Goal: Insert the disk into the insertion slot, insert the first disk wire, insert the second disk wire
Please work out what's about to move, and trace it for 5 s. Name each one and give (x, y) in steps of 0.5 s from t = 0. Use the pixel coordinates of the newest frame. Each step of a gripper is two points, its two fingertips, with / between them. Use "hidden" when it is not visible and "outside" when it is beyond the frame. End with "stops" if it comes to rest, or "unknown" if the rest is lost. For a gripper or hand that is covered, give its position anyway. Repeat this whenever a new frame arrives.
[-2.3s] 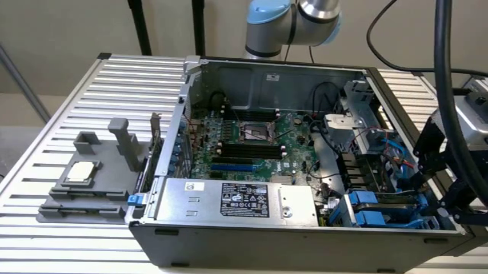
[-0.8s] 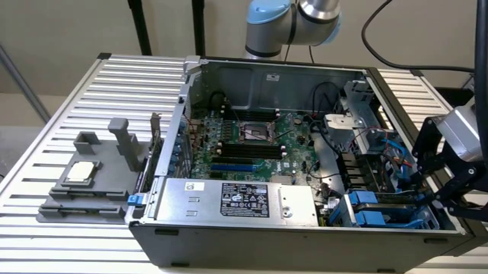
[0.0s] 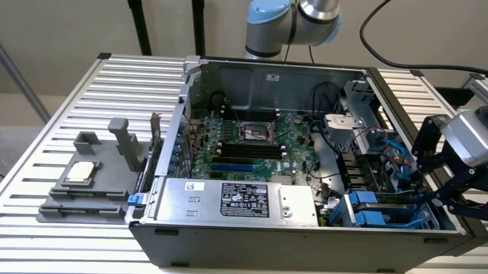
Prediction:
gripper: (415, 180)/(427, 199) (413, 179)/(425, 198) (412, 177)/(423, 196) (413, 180)/(421, 192) (413, 180)/(421, 192) (415, 183)/(418, 188) (414, 183)/(417, 187) (407, 183)/(409, 187) (401, 184)/(403, 188) (400, 188)/(402, 192) (400, 191)/(403, 195)

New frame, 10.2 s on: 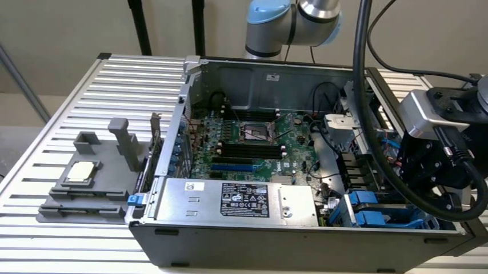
gripper: (400, 191)/(401, 195) (400, 191)/(401, 195) (400, 191)/(401, 195) (399, 190)/(401, 195) (399, 191)/(401, 195) (399, 191)/(400, 195) (399, 192)/(400, 196) (400, 192)/(401, 196) (400, 189)/(403, 196) (391, 188)/(394, 198) (389, 188)/(393, 198)

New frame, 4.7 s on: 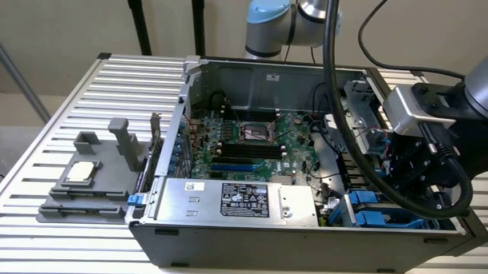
gripper: (389, 188)/(393, 198) (389, 188)/(393, 198) (389, 188)/(393, 198) (389, 188)/(393, 198) (397, 181)/(401, 191) (406, 172)/(410, 182) (403, 168)/(407, 178) (400, 163)/(404, 173) (400, 162)/(406, 177) (399, 165)/(405, 180) (398, 167)/(404, 181)

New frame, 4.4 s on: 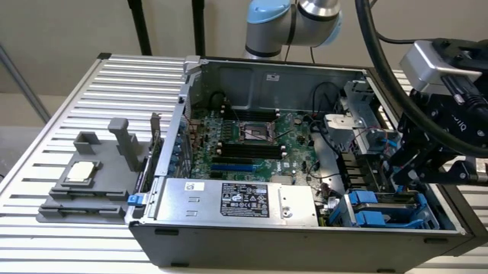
gripper: (399, 164)/(406, 179) (398, 167)/(404, 181) (397, 166)/(403, 181) (399, 169)/(404, 179) (401, 173)/(403, 178) (401, 175)/(403, 179) (401, 176)/(402, 180) (399, 179)/(401, 183) (397, 181)/(399, 185) (396, 182)/(397, 186) (395, 185)/(396, 189)

